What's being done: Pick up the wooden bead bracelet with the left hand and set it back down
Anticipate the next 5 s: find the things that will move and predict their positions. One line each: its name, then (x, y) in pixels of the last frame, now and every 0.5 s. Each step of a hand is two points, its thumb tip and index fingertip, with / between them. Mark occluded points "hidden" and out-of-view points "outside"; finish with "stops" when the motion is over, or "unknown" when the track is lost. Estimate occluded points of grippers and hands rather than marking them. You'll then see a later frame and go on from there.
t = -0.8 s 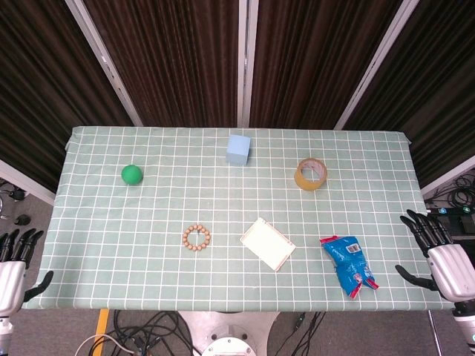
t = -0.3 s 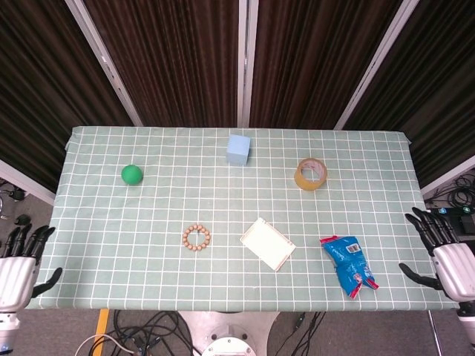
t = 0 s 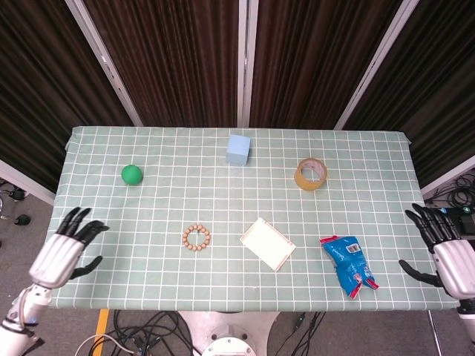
wooden bead bracelet: (196, 237) (196, 237) (196, 237) (195, 238) (194, 239) (191, 240) (182, 230) (177, 227) (176, 223) stops
left robot hand: (101, 257)/(108, 228) (151, 257)/(163, 235) (179, 252)/(194, 238) (186, 247)/(198, 239) (187, 247)/(197, 240) (186, 245)/(189, 239) (180, 232)/(185, 225) (177, 227)/(184, 225) (177, 222)/(183, 224) (176, 220)/(182, 223) (172, 218)/(180, 223)
right robot hand: (399, 261)/(405, 211) (401, 260)/(408, 210) (404, 260)/(412, 210) (406, 261)/(414, 211) (408, 261)/(418, 211) stops

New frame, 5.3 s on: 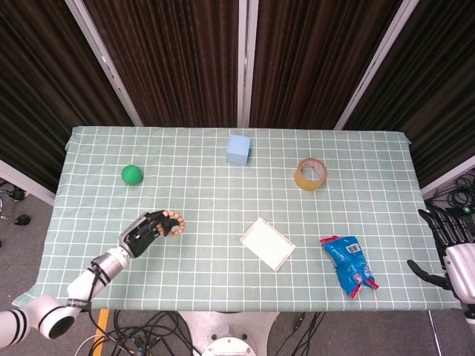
wooden bead bracelet: (171, 223) (169, 227) (165, 228) (165, 227) (163, 226) (163, 228) (164, 230) (170, 228) (171, 219) (172, 216) (175, 222)
left robot hand: (166, 218)/(178, 223) (160, 216)/(177, 227) (162, 217)/(178, 222) (163, 220)/(177, 223) (156, 214)/(173, 224) (158, 215)/(176, 222) (159, 217)/(177, 222) (161, 218)/(177, 222) (163, 220)/(176, 217) (163, 217)/(175, 213) (165, 226)/(168, 213)

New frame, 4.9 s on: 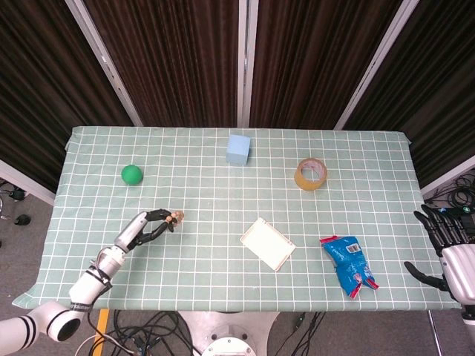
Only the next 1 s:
wooden bead bracelet: (174, 218) (178, 237) (178, 237)
left robot hand: (167, 223)/(171, 215) (159, 237)/(160, 205) (61, 248)/(52, 215)

